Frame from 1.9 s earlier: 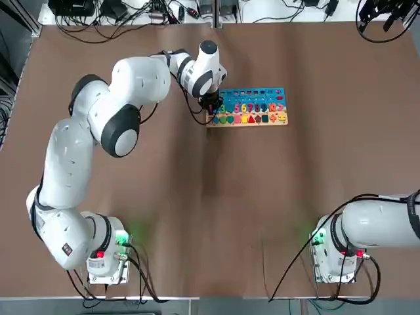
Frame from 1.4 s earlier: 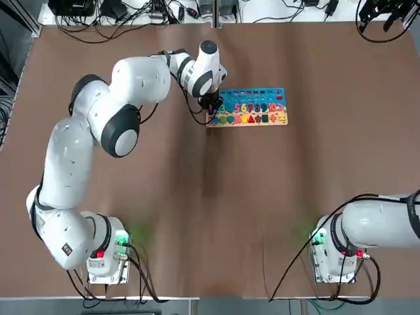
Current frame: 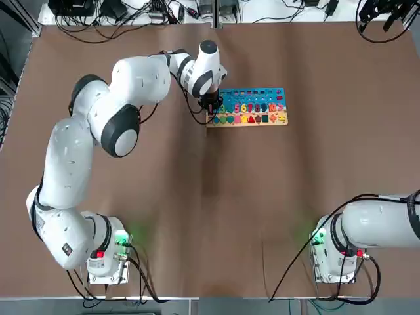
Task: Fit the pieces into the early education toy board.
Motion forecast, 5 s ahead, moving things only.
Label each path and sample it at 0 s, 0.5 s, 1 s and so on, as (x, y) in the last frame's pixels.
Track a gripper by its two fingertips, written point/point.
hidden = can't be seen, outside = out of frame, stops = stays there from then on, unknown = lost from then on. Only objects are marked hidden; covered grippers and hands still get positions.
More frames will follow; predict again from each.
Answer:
left gripper: (207, 110)/(214, 110) (206, 107)/(214, 107) (199, 97)/(208, 96) (182, 77)/(192, 76) (159, 59)/(171, 58) (144, 51)/(157, 52) (140, 54)/(155, 55) (143, 62)/(157, 62) (145, 69)/(159, 69) (146, 72)/(159, 72) (147, 73)/(158, 72)

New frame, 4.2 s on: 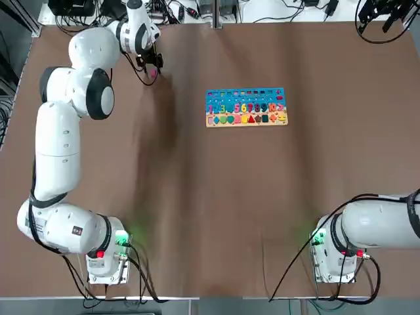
pink rectangular block: (153, 72) (153, 72) (153, 72) (153, 72) (153, 72) (152, 72) (158, 72) (165, 71) (175, 74) (200, 91) (209, 104)
left gripper: (146, 72)/(159, 72) (147, 72)/(159, 72) (148, 73)/(158, 72) (149, 73)/(157, 72) (150, 73)/(156, 72) (150, 73)/(156, 72) (155, 72)/(161, 72) (162, 71)/(168, 71) (172, 74)/(178, 74) (197, 91)/(203, 90) (206, 104)/(213, 104)

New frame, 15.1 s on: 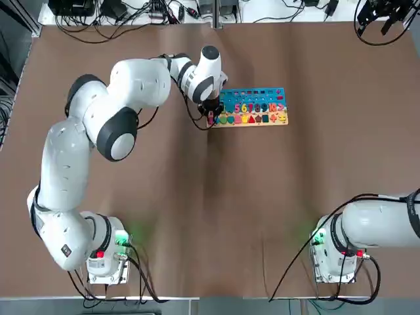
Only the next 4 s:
left gripper: (207, 119)/(215, 119) (207, 119)/(215, 119) (207, 119)/(215, 119) (207, 116)/(216, 116) (205, 108)/(214, 108) (198, 87)/(208, 86) outside outside outside

